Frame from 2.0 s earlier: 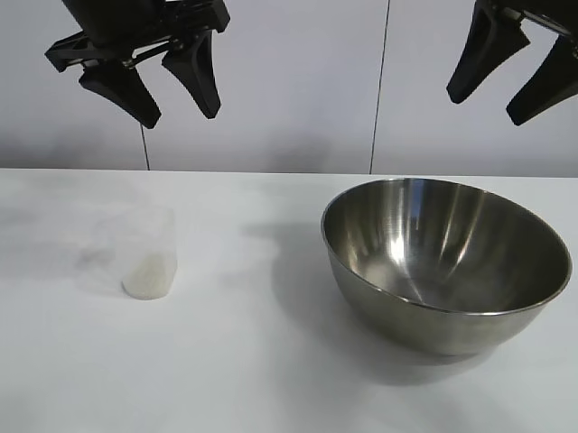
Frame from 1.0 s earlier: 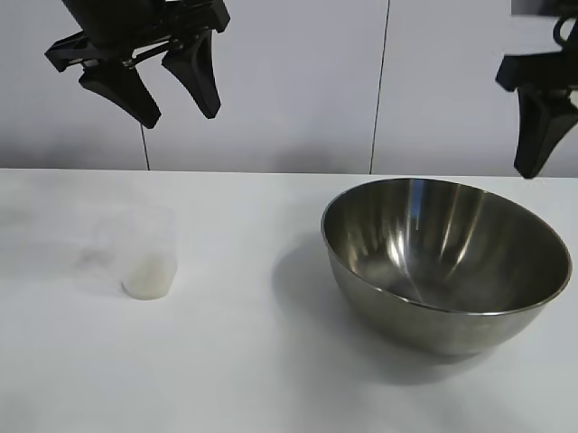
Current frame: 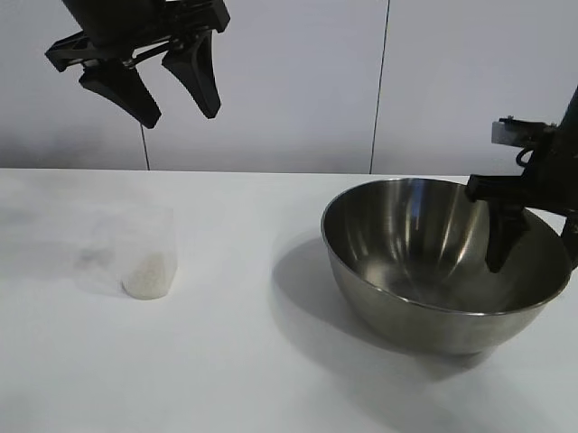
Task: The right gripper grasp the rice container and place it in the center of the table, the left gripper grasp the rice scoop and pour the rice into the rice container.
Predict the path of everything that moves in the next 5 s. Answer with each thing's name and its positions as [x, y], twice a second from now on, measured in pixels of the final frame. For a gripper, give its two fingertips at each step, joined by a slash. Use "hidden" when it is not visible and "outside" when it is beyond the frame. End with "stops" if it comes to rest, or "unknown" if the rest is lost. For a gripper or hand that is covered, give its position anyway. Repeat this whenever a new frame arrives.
stainless steel bowl: [446, 265] [418, 241] [371, 216] [294, 249] [282, 273] stops
robot's left gripper: [166, 126]/[205, 119] [166, 125]/[205, 119] [168, 123]/[207, 116] [168, 123]/[207, 116] [168, 123]/[207, 116] [167, 123]/[207, 116] [167, 123]/[207, 116] [167, 123]/[207, 116] [170, 119]/[209, 112] [168, 117]/[213, 109] [163, 122]/[213, 114]
robot's right gripper: [509, 277]/[547, 283] [497, 264]/[499, 265] [446, 238]/[447, 238] [375, 276]/[376, 276] [360, 286]/[381, 292] [380, 201]/[413, 213] [462, 101]/[497, 115] [523, 72]/[560, 88] [524, 71]/[561, 88] [523, 71]/[560, 87] [501, 72]/[536, 92]

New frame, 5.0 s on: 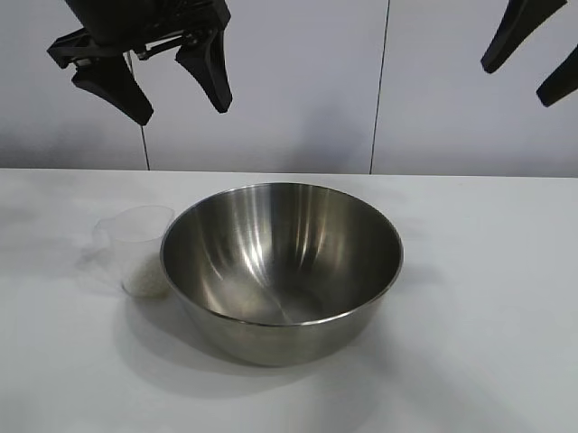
robot's left gripper: [163, 122]/[213, 114] [65, 70]/[117, 56] outside outside outside outside/[34, 342] [32, 280]/[66, 286] [47, 266]/[80, 273] [66, 266]/[97, 273] [68, 274]/[100, 281] [79, 283]/[109, 290]
robot's right gripper: [497, 79]/[533, 100] [493, 122]/[529, 142] [493, 122]/[529, 142] [492, 121]/[528, 141] [491, 120]/[527, 140] [491, 119]/[526, 139] [490, 116]/[525, 135] stops

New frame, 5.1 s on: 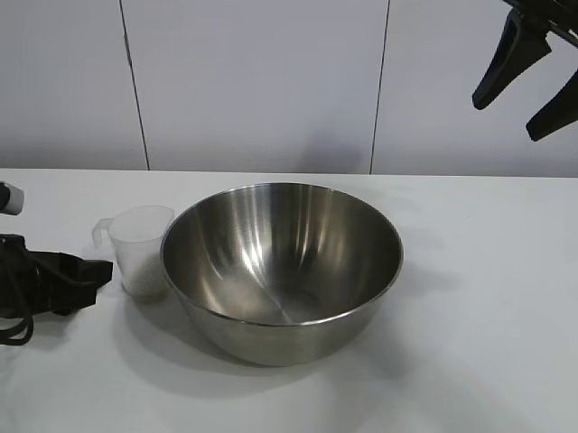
clear plastic rice scoop: [139, 251] [136, 252] [131, 253] [136, 205] [155, 163] [208, 145] [243, 169] [268, 189] [262, 186] [265, 189] [262, 182]
robot's left gripper: [80, 281]/[110, 288] [89, 258]/[118, 263] [113, 261]/[115, 261] [111, 196]/[112, 196] [103, 132]/[103, 132] [194, 140]/[195, 140] [257, 163]/[257, 163] [276, 159]/[276, 159] [278, 154]/[278, 154] [292, 156]/[292, 156] [293, 155]/[293, 155]

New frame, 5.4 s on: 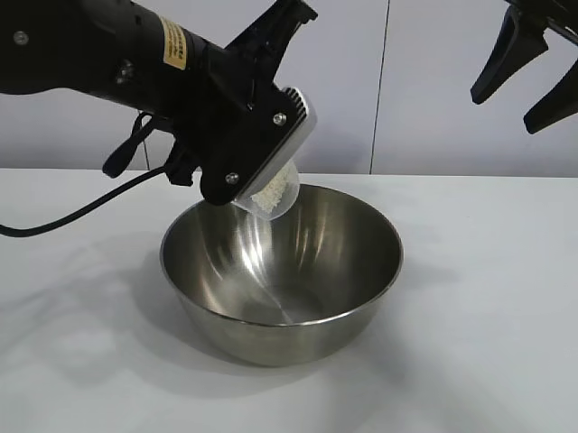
clear plastic rice scoop: [259, 177] [252, 131] [263, 98] [266, 93] [257, 113] [255, 94] [263, 115] [264, 117] [260, 111] [255, 102] [249, 92]
robot's left gripper: [310, 133]/[310, 133] [280, 68]/[279, 68] [274, 13]/[274, 13] [276, 0]/[276, 1] [282, 40]/[282, 41] outside [287, 19]/[287, 19] [288, 19]/[288, 19] [286, 18]/[286, 19] [267, 4]/[267, 4] [271, 10]/[271, 10]

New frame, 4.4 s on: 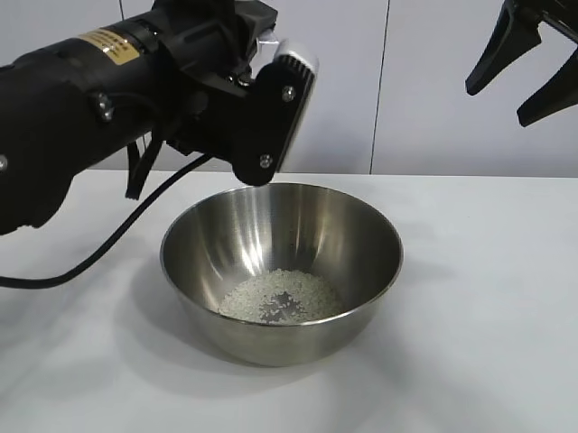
clear plastic rice scoop: [256, 104] [249, 89] [259, 128] [238, 115] hidden [194, 72] hidden [10, 40] [69, 176] [79, 238] [86, 250]
robot's left gripper: [272, 12]/[272, 12] outside [290, 31]/[290, 32] [285, 31]/[285, 32] [224, 22]/[224, 22] outside outside [27, 79]/[28, 79] [49, 182]/[49, 182] [70, 241]/[70, 241] [70, 254]/[71, 255]

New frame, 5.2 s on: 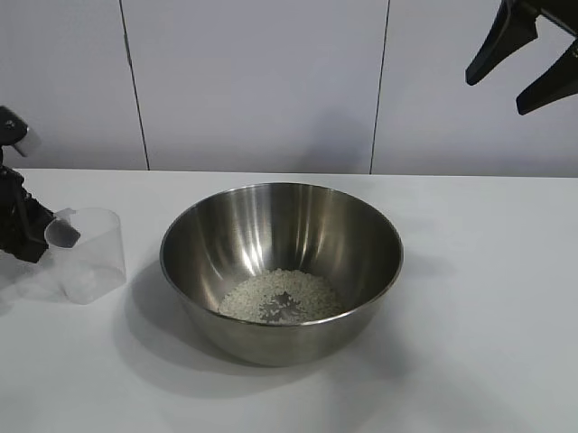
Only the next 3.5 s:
robot's left gripper: [65, 252]/[71, 259] [48, 254]/[62, 268] [25, 271]/[41, 284] outside [85, 62]/[101, 42] [133, 36]/[172, 24] [147, 82]/[190, 64] [138, 125]/[182, 109]
robot's right gripper: [480, 89]/[512, 108] [480, 89]/[512, 107] [480, 89]/[512, 107] [480, 89]/[512, 107] [480, 92]/[512, 110] [480, 99]/[513, 118] [481, 108]/[514, 127] [481, 107]/[514, 126]

